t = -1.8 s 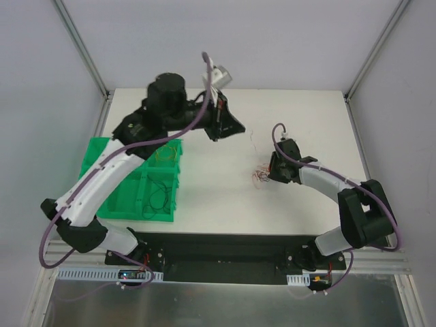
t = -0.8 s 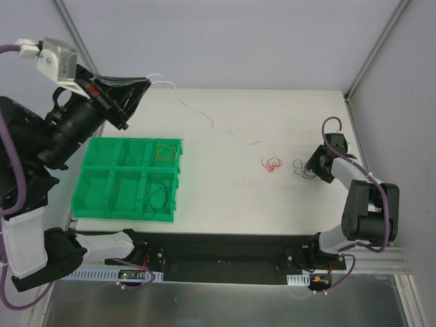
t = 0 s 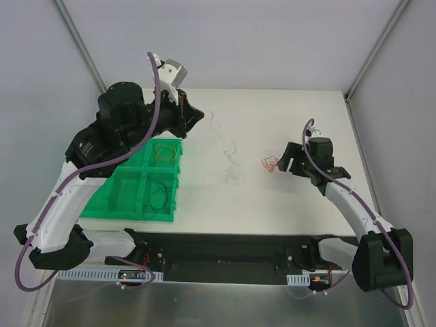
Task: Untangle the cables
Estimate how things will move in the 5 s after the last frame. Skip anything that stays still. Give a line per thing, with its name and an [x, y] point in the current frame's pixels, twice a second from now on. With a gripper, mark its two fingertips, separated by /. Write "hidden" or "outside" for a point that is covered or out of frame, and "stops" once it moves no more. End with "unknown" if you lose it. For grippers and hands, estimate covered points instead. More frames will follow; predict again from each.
white cable: [226, 149] [228, 170] [232, 188] [232, 191] [232, 191] [232, 191] [234, 191] [205, 189] [150, 185] [125, 189] [125, 198]
robot's left gripper: [203, 112]/[204, 113] [210, 136]/[210, 137] [235, 167]/[235, 167] [226, 177]/[232, 180] [215, 182]/[237, 184] [219, 199]/[238, 183] [225, 199]/[235, 189] [214, 172]/[214, 171] [138, 161]/[138, 161] [124, 192]/[125, 190] [121, 182]/[141, 167]
robot's right gripper: [278, 163]/[295, 167] [276, 169]/[291, 172] [281, 169]/[297, 173] [285, 170]/[300, 174] [285, 169]/[300, 174] [286, 168]/[300, 174] [285, 169]/[300, 174] [285, 170]/[299, 176] [282, 169]/[296, 175] stops

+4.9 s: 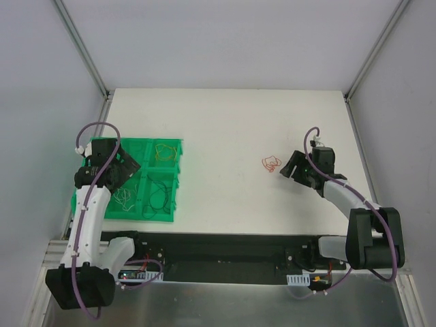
red cable: [272, 164] [272, 164] [272, 164] [271, 163] [267, 166] [254, 172] [244, 179] [238, 183] [235, 175] [231, 174] [227, 171]
robot's left gripper: [117, 187]/[136, 170] [198, 159]/[216, 158] [223, 164]/[239, 168] [227, 166]/[241, 170] [230, 173]/[244, 176] [235, 176]/[246, 179] [236, 175]/[245, 178] [239, 176]/[240, 177] [237, 170]/[237, 171] [236, 173]/[236, 173] [224, 158]/[225, 158]
robot's right gripper: [281, 171]/[294, 177] [276, 168]/[290, 173] [277, 156]/[287, 160] [272, 160]/[280, 163] [270, 166]/[270, 166] [258, 173]/[258, 173] [251, 179]/[251, 179] [246, 184]/[246, 184] [250, 188]/[258, 187] [244, 191]/[253, 191] [242, 185]/[252, 185]

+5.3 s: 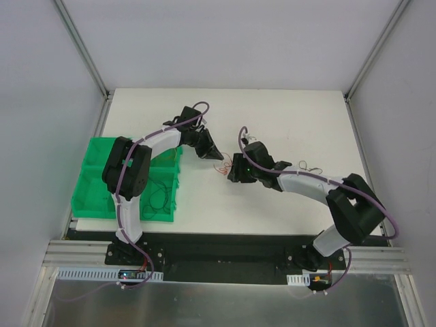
red cable: [224, 166] [221, 164] [223, 164] [230, 169] [238, 177] [234, 175] [227, 172] [221, 168] [218, 166] [219, 160] [213, 145]
robot's left gripper: [223, 158]/[223, 157] [220, 156]/[220, 156] [219, 154]/[219, 154] [209, 146]/[210, 146] [203, 144]/[204, 144] [206, 145]/[206, 145] [208, 148]/[209, 147] [212, 150]/[212, 149] [211, 148]/[211, 148] [202, 141]/[202, 140] [147, 126]/[148, 126]
robot's right gripper: [229, 177]/[238, 177] [226, 171]/[233, 171] [224, 166]/[225, 166] [249, 190]/[249, 190] [267, 202]/[267, 202] [268, 200]/[279, 198] [254, 191]/[271, 193] [230, 174]/[237, 174] [228, 173]/[231, 172] [249, 175]/[249, 175] [279, 170]/[279, 170]

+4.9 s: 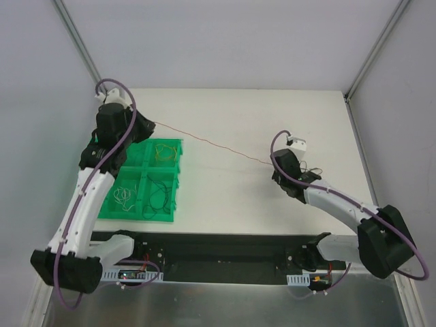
red cable: [214, 144] [218, 162] [230, 188] [228, 204] [222, 210] [221, 211] [218, 208] [210, 201] [191, 156] [117, 123] hidden
robot's left gripper: [153, 123]/[154, 123] [146, 137]/[147, 137] [217, 167]/[218, 167] [232, 180]/[240, 181] [226, 190]/[246, 197] [230, 196]/[240, 202] [238, 196]/[240, 197] [229, 192]/[229, 193] [185, 134]/[186, 134] [100, 107]/[101, 107] [78, 132]/[78, 132]
robot's right gripper: [280, 171]/[280, 171] [280, 169]/[280, 169] [253, 178]/[253, 178] [244, 181]/[246, 181] [264, 172]/[272, 173] [267, 171]/[276, 172] stops

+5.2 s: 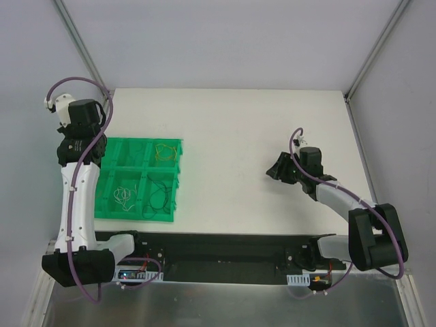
black cable: hidden hidden hidden hidden hidden hidden [309, 171] [308, 171] [296, 171] [269, 174] [251, 176]
robot's left gripper: [80, 140]/[81, 139] [92, 175]/[93, 175] [97, 202]/[97, 202] [86, 203]/[96, 181] [126, 148]/[148, 134] [220, 149]/[236, 153] [225, 159]/[239, 164] [226, 160]/[239, 165] [226, 160]/[239, 165] [226, 160]/[240, 165] [232, 163]/[242, 168]
robot's right gripper: [267, 172]/[275, 174] [267, 173]/[275, 175] [267, 171]/[275, 174] [267, 171]/[275, 173] [269, 172]/[277, 174] [304, 175]/[314, 181] [320, 174]/[326, 179] [318, 169]/[323, 171] [314, 170]/[314, 170] [283, 176]/[283, 176] [265, 167]/[265, 167]

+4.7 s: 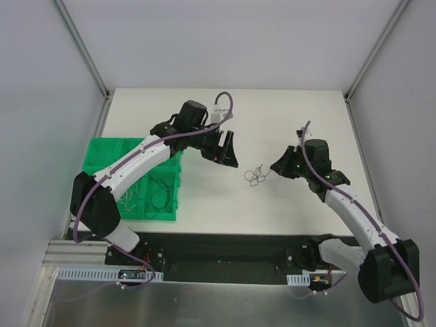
black cable: [257, 176] [246, 176] [235, 182] [241, 182] [240, 180] [240, 179] [240, 180] [253, 173] [250, 169] [247, 168] [241, 179]
robot's left gripper: [227, 160]/[239, 165] [237, 167]/[246, 173] [242, 172]/[246, 175] [244, 176]/[244, 176] [243, 172]/[244, 173] [243, 173]/[244, 173] [243, 173]/[243, 173] [227, 156]/[228, 156] [200, 143]/[201, 143] [197, 143]/[197, 143] [229, 163]/[230, 163]
robot's right gripper: [272, 167]/[272, 167] [261, 165]/[261, 165] [251, 168]/[251, 168] [250, 168]/[254, 168] [253, 181]/[260, 185] [251, 172]/[257, 177] [248, 178]/[248, 178] [280, 180]/[280, 180] [301, 188]/[301, 188] [296, 183]/[296, 183] [248, 187]/[249, 187]

